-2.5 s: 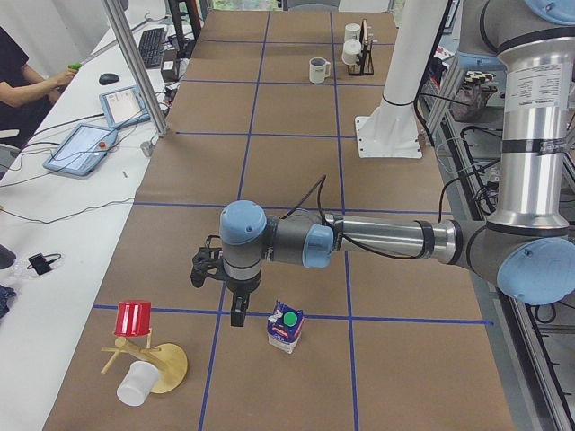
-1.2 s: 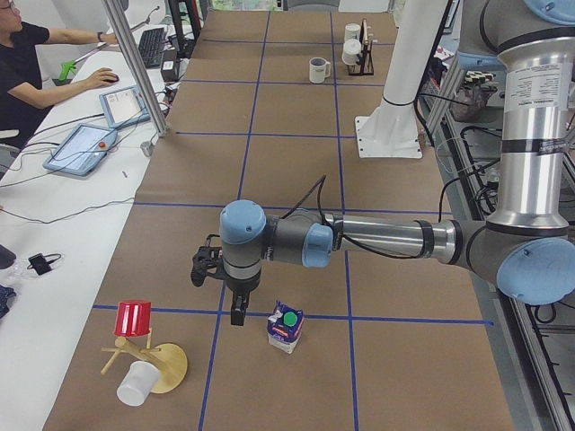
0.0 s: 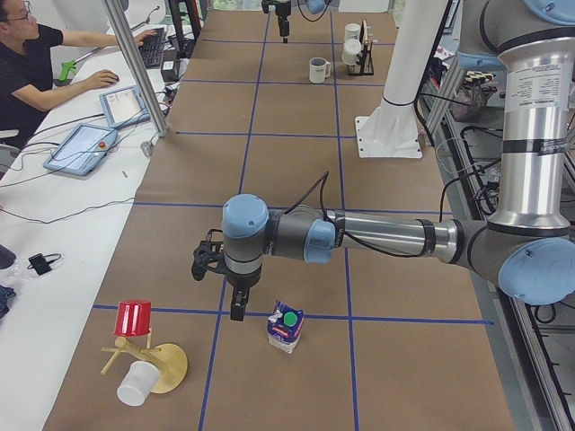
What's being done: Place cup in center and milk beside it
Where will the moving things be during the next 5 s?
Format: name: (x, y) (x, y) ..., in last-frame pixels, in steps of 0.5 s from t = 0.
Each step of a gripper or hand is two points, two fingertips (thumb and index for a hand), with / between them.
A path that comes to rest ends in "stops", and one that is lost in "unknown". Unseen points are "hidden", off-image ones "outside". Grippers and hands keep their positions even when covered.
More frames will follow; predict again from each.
white mug: (319, 70) (319, 70) (319, 70) (316, 69) (311, 66) (305, 63) (274, 69) (248, 87) (250, 111) (250, 115) (250, 119)
left gripper: (236, 320)/(240, 311) (236, 320)/(240, 311) (236, 320)/(240, 311) (236, 319)/(240, 310) (236, 319)/(239, 310) (235, 318)/(239, 309) (234, 317)/(238, 308) (234, 316)/(237, 307) (234, 318)/(237, 309) (230, 308)/(234, 299) (226, 297)/(231, 289)
right gripper: (285, 43)/(285, 40) (300, 55)/(296, 50) (310, 61)/(304, 56) (311, 60)/(306, 56) (307, 57)/(303, 54) (302, 53)/(300, 52) (271, 60)/(269, 58) (246, 77)/(244, 75) (248, 101)/(246, 99) (243, 99)/(241, 96) (238, 97)/(237, 92)
hand on the left: (108, 75)/(119, 77) (108, 75)/(119, 77) (108, 75)/(119, 77) (108, 75)/(119, 77) (108, 75)/(119, 77) (108, 75)/(119, 77) (106, 73)/(116, 76) (94, 71)/(104, 74) (46, 94)/(55, 97) (43, 103)/(51, 106) (41, 112)/(48, 115)
hand on the right: (144, 42)/(156, 32) (122, 53)/(132, 47) (118, 56)/(128, 52) (123, 55)/(133, 51) (127, 53)/(138, 48) (131, 52)/(142, 45) (125, 55)/(135, 51) (88, 62)/(95, 58) (51, 99)/(55, 104) outside outside

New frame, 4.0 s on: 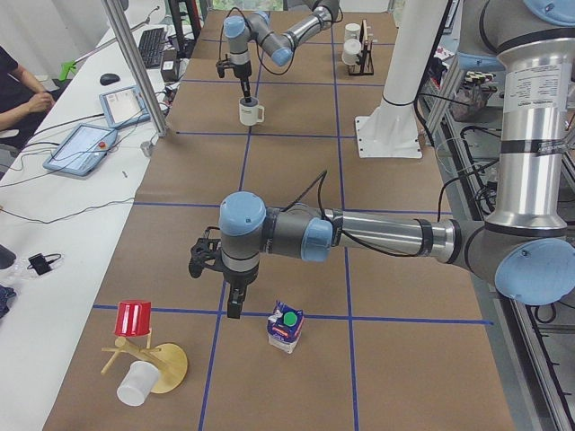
left gripper: (234, 318)/(237, 309) (230, 307)/(234, 299) (226, 297)/(231, 289) (238, 300)/(244, 292) (254, 308)/(261, 300) (265, 322)/(272, 314) (269, 335)/(277, 325) (270, 338)/(279, 328) (272, 342)/(281, 331) (276, 339)/(283, 329) (279, 335)/(285, 327)
right gripper: (248, 101)/(246, 100) (243, 99)/(241, 96) (237, 97)/(236, 92) (239, 75)/(238, 71) (241, 48)/(241, 45) (248, 36)/(248, 33) (256, 35)/(256, 32) (261, 34)/(261, 30) (266, 32)/(266, 29) stops
hand on the left: (45, 94)/(53, 98) (43, 103)/(51, 106) (41, 112)/(48, 115) stops

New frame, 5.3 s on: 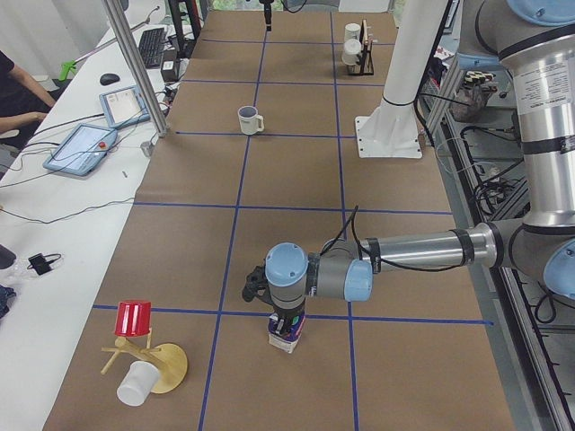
blue and white milk carton: (285, 328) (270, 303) (255, 279) (234, 235) (221, 187) (231, 163) (241, 139) (247, 124) stops
left gripper: (281, 333)/(287, 326) (264, 302)/(269, 296) (247, 272)/(252, 265) (226, 223)/(231, 217) (215, 173)/(220, 168) (226, 150)/(229, 146) (237, 127)/(239, 123) (244, 113)/(245, 109) (244, 114)/(246, 109) (244, 118)/(246, 113) (243, 128)/(245, 122)

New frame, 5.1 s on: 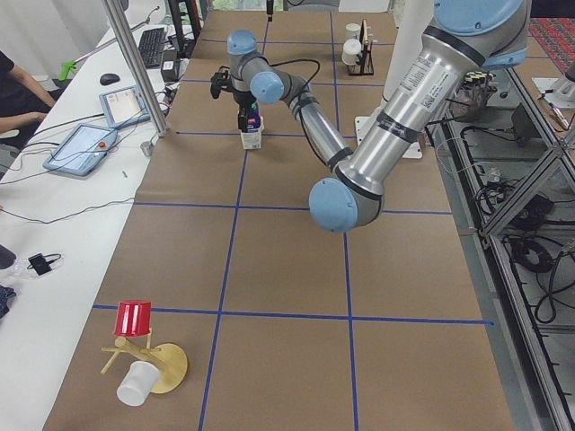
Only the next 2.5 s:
left gripper: (243, 131)/(245, 125) (239, 192)/(243, 184) (235, 252)/(241, 244) (232, 312)/(238, 303) (230, 315)/(237, 306) (228, 315)/(235, 306)

